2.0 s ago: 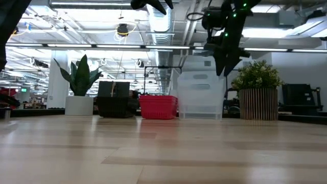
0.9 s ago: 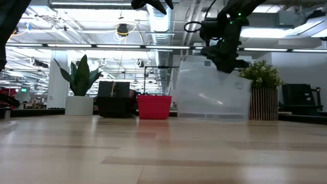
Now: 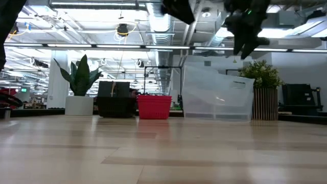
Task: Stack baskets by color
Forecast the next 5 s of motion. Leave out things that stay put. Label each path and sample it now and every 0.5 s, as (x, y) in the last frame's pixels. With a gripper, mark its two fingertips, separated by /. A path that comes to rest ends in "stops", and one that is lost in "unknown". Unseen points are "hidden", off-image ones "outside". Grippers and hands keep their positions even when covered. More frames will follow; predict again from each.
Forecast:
clear plastic basket: (218, 88) (218, 88) (215, 90) (212, 86) (209, 79) (206, 72) (205, 73) (204, 79) (204, 83) (204, 90) (204, 94)
stack of clear plastic baskets: (218, 102) (218, 102) (214, 102) (212, 102) (209, 101) (207, 101) stops
robot's left gripper: (190, 24)/(192, 23) (209, 45)/(208, 46) (202, 73)/(199, 76) (195, 81)/(195, 81) (200, 68)/(200, 68) (203, 62)/(203, 62) (201, 67)/(201, 67) (197, 74)/(197, 74) (195, 75)/(195, 75) (196, 71)/(193, 73) (183, 11)/(184, 7)
robot's right gripper: (232, 55)/(239, 60) (252, 29)/(258, 35) (260, 25)/(266, 32) (260, 24)/(266, 31) (260, 25)/(265, 32) (260, 25)/(266, 32) (260, 25)/(266, 32) (260, 25)/(266, 32) (260, 25)/(266, 32) (259, 25)/(264, 32) (251, 45)/(256, 49)

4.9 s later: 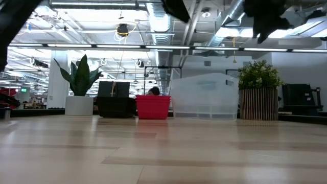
clear plastic basket: (204, 94) (204, 94) (195, 95) (188, 93) stops
stack of clear plastic baskets: (205, 101) (205, 101) (195, 101) (188, 101) stops
robot's left gripper: (190, 26)/(190, 25) outside outside outside outside outside outside (86, 19)/(81, 8) (88, 36)/(83, 26) (89, 39)/(86, 29) (89, 46)/(86, 36)
robot's right gripper: (252, 37)/(257, 42) (237, 76)/(241, 78) (201, 91)/(205, 93) (179, 66)/(183, 70) outside outside outside/(266, 1) (260, 20)/(258, 27) (253, 37)/(251, 43) (258, 33)/(254, 39) (253, 42)/(251, 48)

